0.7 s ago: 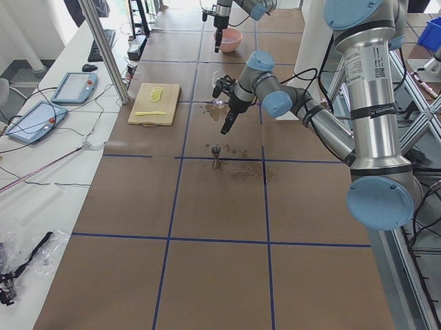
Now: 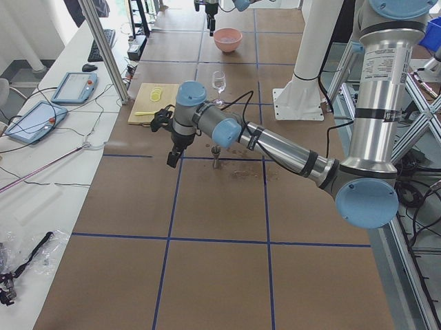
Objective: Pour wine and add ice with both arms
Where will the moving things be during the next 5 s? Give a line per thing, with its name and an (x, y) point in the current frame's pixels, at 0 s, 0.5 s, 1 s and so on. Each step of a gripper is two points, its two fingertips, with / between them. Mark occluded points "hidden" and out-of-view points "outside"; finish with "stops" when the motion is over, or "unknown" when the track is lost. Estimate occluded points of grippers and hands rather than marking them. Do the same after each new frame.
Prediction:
robot's left gripper: (173, 167)/(183, 150) (157, 207)/(169, 187) (172, 228)/(182, 205) (181, 240)/(190, 216) (185, 241)/(190, 216) (186, 238)/(190, 213) stops
robot's right gripper: (212, 38)/(210, 32) (211, 22)/(208, 17) (212, 11)/(209, 7) (211, 4)/outside (213, 4)/(212, 0) (215, 5)/(215, 1) (218, 6)/(218, 2) (219, 6)/(219, 2) (217, 5)/(217, 1) (215, 4)/outside (214, 4)/outside

